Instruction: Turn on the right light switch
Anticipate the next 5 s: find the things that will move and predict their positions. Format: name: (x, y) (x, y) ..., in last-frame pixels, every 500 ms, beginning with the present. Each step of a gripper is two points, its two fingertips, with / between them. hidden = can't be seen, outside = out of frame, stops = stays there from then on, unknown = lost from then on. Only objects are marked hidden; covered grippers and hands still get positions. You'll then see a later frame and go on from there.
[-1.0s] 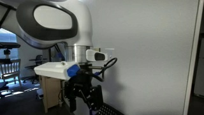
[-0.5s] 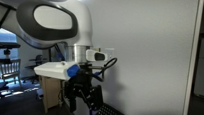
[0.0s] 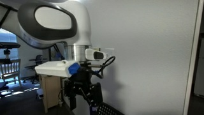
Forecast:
gripper: outside/(74, 109) (96, 95)/(78, 96) (99, 78)/(82, 83) (100, 77)/(84, 82) (97, 68)/(84, 75) (96, 66)/(86, 74) (96, 66)/(87, 74) (100, 65)/(93, 72) (107, 63)/(101, 70) (109, 62)/(103, 68) (110, 61)/(105, 68)

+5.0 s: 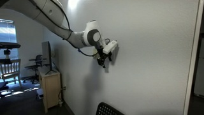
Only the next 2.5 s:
gripper: (110, 61)/(105, 68) (111, 60)/(105, 67) (111, 59)/(106, 65) (111, 56)/(106, 63) (111, 56)/(106, 63) (110, 50)/(104, 57)

